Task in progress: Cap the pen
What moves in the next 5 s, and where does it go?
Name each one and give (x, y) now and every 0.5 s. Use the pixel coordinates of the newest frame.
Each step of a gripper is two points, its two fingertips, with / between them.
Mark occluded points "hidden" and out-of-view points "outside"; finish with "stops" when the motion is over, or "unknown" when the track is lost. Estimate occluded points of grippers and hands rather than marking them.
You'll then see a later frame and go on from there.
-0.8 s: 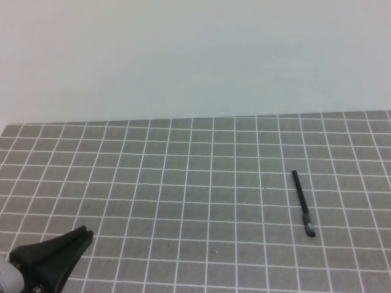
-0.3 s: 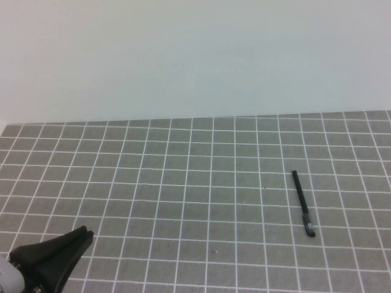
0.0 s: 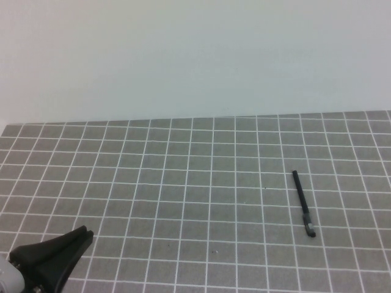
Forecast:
robot's left gripper: (104, 251)/(104, 252) (104, 251)/(104, 252) (104, 251)/(104, 252) (104, 252)/(105, 252) (74, 237)/(74, 237) (36, 207)/(36, 208) outside outside outside outside outside

